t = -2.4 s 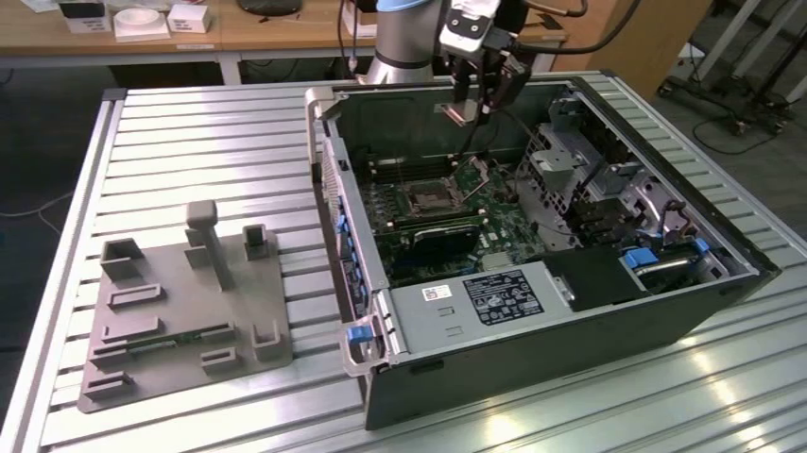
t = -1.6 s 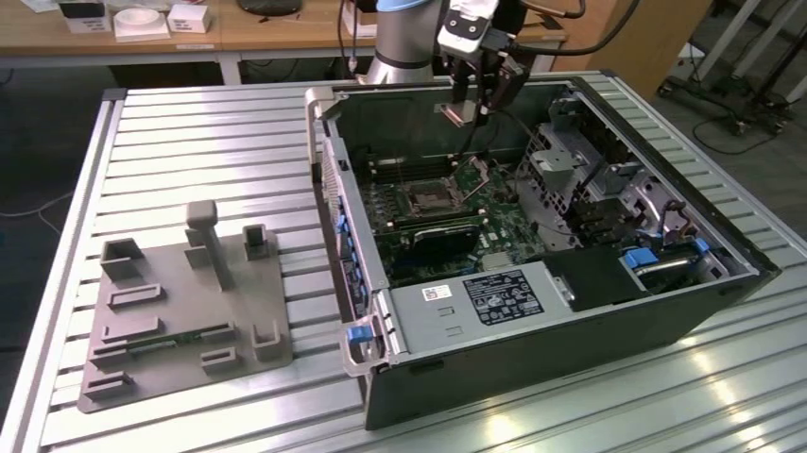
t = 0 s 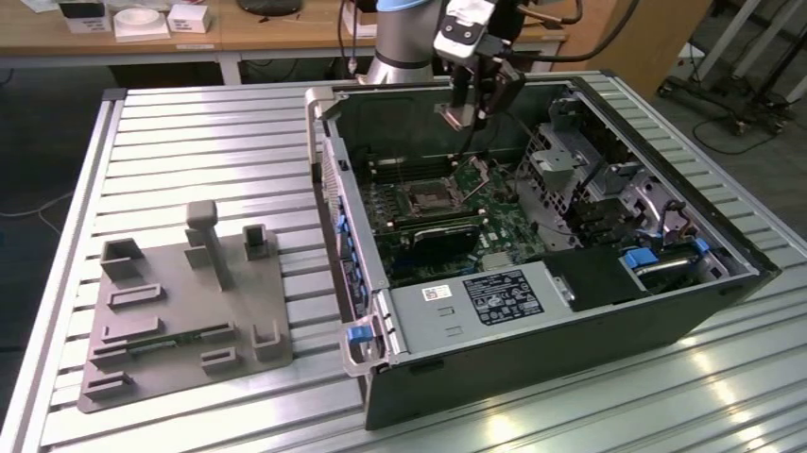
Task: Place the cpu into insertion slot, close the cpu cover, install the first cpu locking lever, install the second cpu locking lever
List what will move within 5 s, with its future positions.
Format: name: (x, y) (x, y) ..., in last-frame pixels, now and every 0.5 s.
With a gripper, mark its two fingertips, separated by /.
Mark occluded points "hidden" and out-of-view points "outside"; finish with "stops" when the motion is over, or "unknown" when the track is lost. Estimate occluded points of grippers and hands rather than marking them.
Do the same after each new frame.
silver CPU chip: (460, 116) (458, 121) (456, 127) (453, 131) (450, 135) (447, 139) (445, 142) stops
gripper: (480, 131)/(462, 111) (477, 137)/(461, 117) (474, 142)/(458, 122) (472, 145)/(458, 125) (466, 150)/(452, 130) (463, 153)/(450, 133) (461, 157)/(449, 137) stops

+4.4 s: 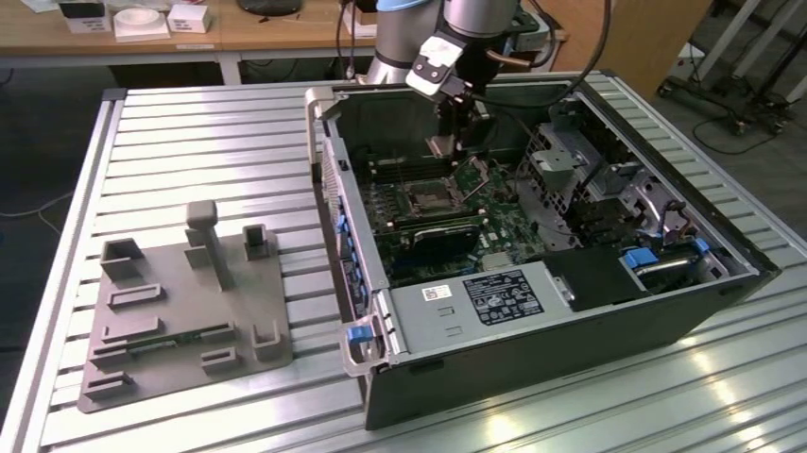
silver CPU chip: (444, 146) (443, 147) (443, 148) (443, 150) (443, 150) (442, 151) (441, 155) (440, 158) (439, 162) stops
gripper: (459, 160)/(447, 140) (459, 161)/(447, 141) (458, 164)/(446, 144) (458, 164)/(446, 144) (458, 165)/(446, 145) (457, 165)/(446, 145) (457, 167)/(446, 147) (455, 172)/(444, 151) (453, 176)/(443, 156) (452, 180)/(442, 160) (450, 182)/(441, 162)

